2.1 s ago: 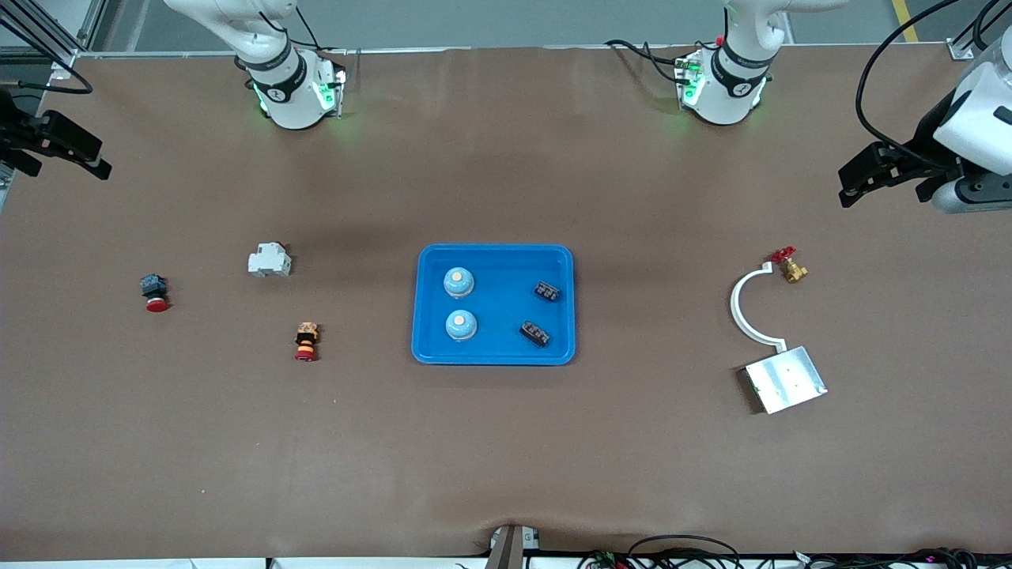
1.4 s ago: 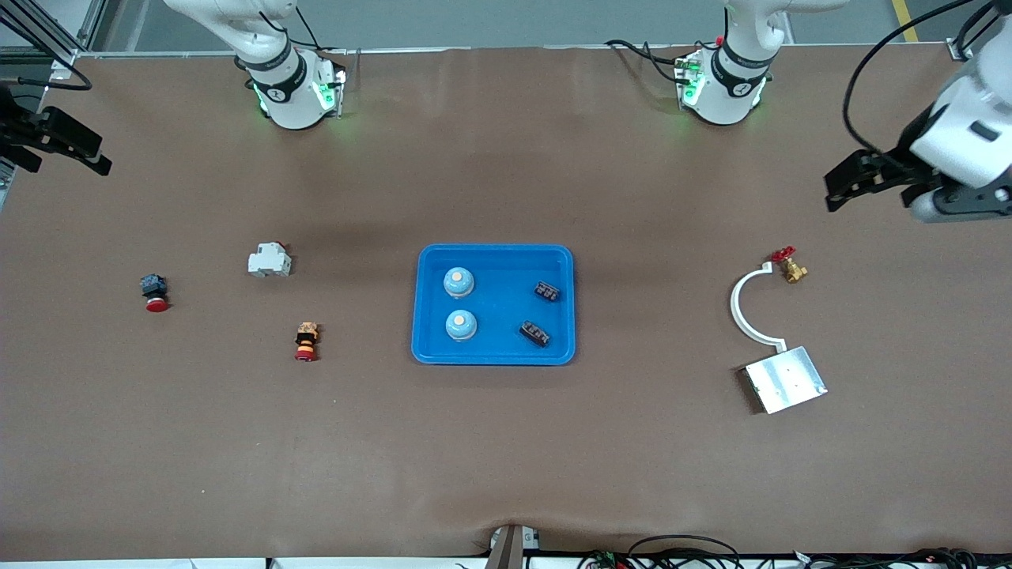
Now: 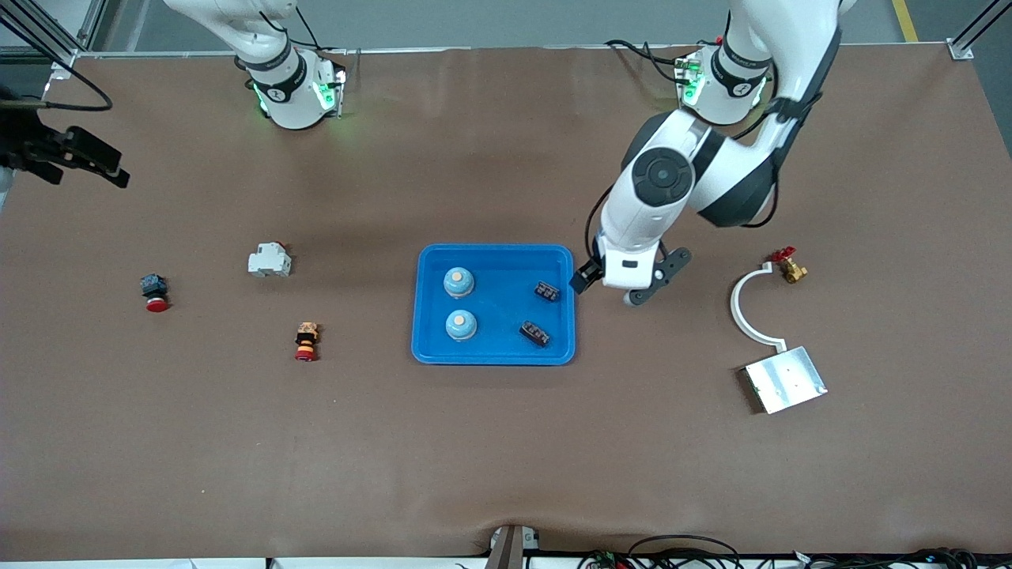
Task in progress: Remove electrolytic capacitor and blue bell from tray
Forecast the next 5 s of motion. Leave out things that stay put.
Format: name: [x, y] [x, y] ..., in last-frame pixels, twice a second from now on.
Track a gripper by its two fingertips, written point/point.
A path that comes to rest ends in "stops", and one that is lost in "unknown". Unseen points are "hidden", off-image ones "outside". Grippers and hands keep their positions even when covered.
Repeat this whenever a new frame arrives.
robot's left gripper: [581, 286]/[614, 256] [542, 298]/[563, 264] [539, 299]/[555, 269] [535, 302]/[548, 277] [537, 305]/[544, 293] [583, 312]/[592, 299] [667, 316]/[677, 302] [704, 313]/[714, 301] [697, 322]/[706, 311] [701, 327]/[713, 311] [672, 338]/[698, 306]
robot's right gripper: [66, 180]/[127, 183] [109, 203]/[164, 206] [165, 213]/[215, 221] [263, 210]/[305, 228] [354, 227]/[389, 249] [405, 240]/[438, 264] [429, 258]/[460, 283] [437, 270]/[467, 294] [443, 275]/[472, 300] [448, 272]/[476, 297] [453, 276]/[473, 293]

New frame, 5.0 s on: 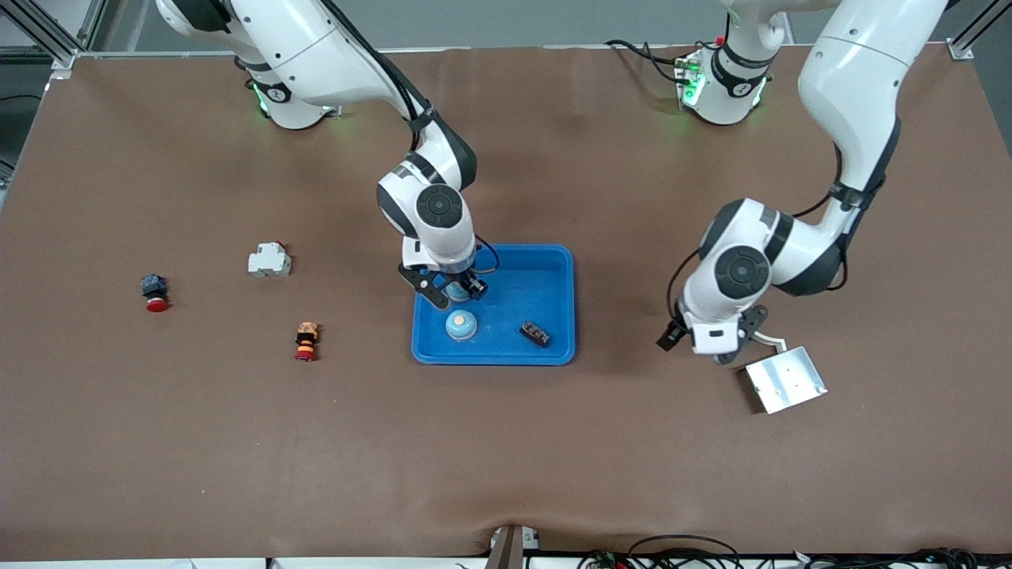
blue bell: [457, 288] hidden hidden [261, 317] [213, 324] [198, 336] [183, 348] [175, 355] stops
black electrolytic capacitor: [534, 333] [534, 333] [534, 333] [534, 333] [534, 333] hidden hidden hidden hidden hidden [775, 310]
robot's left gripper: [666, 339]/[691, 306] [581, 334]/[605, 299] [534, 340]/[555, 309] [522, 335]/[538, 312] [523, 335]/[535, 318] [521, 336]/[529, 324] [556, 333]/[566, 321] [635, 334]/[648, 322] [727, 318]/[742, 309] [772, 306]/[786, 298] [761, 309]/[774, 301]
robot's right gripper: [453, 277]/[473, 294] [443, 275]/[464, 292] [361, 285]/[389, 299] [243, 311]/[273, 318] [181, 319]/[211, 320] [164, 335]/[194, 333] [165, 349]/[194, 347] [160, 355]/[190, 352] [147, 358]/[191, 354] [220, 332]/[263, 341] [333, 305]/[371, 325]

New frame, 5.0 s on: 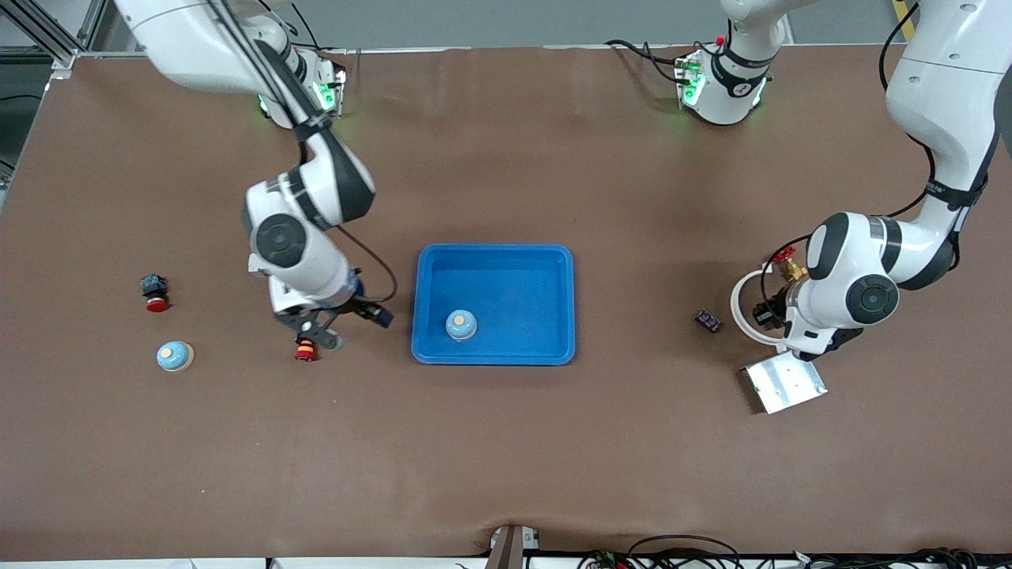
blue bell: [460, 324] [460, 324] [460, 324] [460, 328] [460, 330] [460, 330] [458, 327] [438, 318] [355, 294] [250, 265] [182, 261]
robot's left gripper: [761, 308]/[774, 301] [763, 308]/[786, 294] [784, 336]/[821, 312] [816, 334]/[863, 308] [866, 320]/[922, 301] [899, 289]/[970, 279] [899, 259]/[972, 256] [885, 216]/[961, 212] [879, 194]/[953, 189] [873, 194]/[945, 190] [860, 193]/[930, 191]
robot's right gripper: [342, 302]/[379, 322] [411, 285]/[444, 308] [436, 297]/[467, 321] [445, 306]/[475, 331] [451, 313]/[480, 338] [448, 315]/[478, 341] [452, 322]/[472, 339] [443, 307]/[464, 326] [342, 291]/[370, 304] [237, 263]/[266, 268] [160, 262]/[189, 261]

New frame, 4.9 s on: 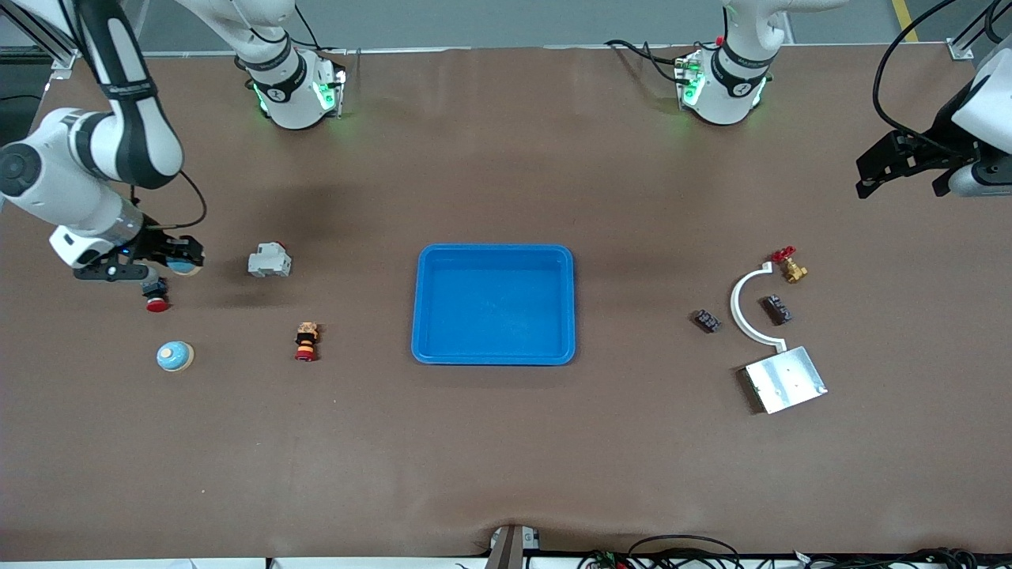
blue bell: [174, 356] [174, 356] [174, 356] [174, 356] [174, 356] [174, 356] [174, 356] [174, 357] [176, 359] [180, 359] [227, 341]
blue bell: [183, 259] [176, 269] [202, 264] [205, 264] [207, 264] [207, 264] [207, 264] [207, 264] [207, 264] [207, 264] hidden
robot's left gripper: [862, 193]/[933, 191] [857, 193]/[926, 191] [856, 193]/[925, 192] [838, 193]/[906, 189] stops
robot's right gripper: [171, 262]/[200, 262] [164, 271]/[191, 269] [190, 266]/[215, 265] [191, 267]/[217, 266] [189, 266]/[226, 265] [166, 297]/[207, 295] [163, 333]/[203, 332] [156, 359]/[196, 358] [157, 363]/[197, 362] [169, 363]/[196, 364] [216, 345]/[242, 349]

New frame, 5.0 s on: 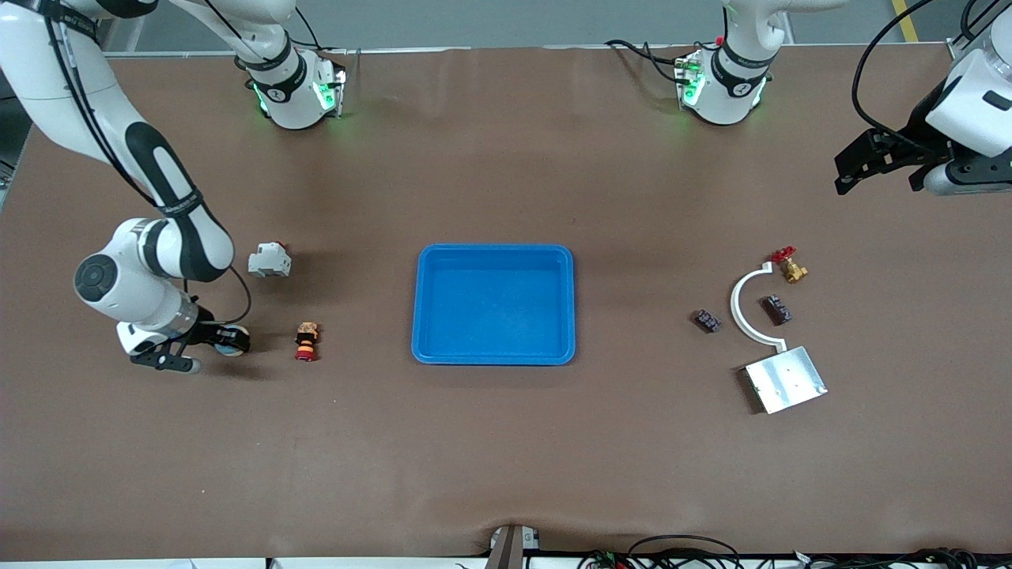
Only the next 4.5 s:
blue bell: [231, 340] [239, 334] [247, 327] stops
robot's right gripper: [219, 343]/[246, 347] [233, 333]/[259, 338] [238, 329]/[264, 334] [238, 329]/[264, 334] [223, 329]/[259, 336] [180, 306]/[226, 312] [110, 258]/[167, 265] [84, 222]/[143, 230] [46, 184]/[111, 192] [40, 178]/[104, 185]

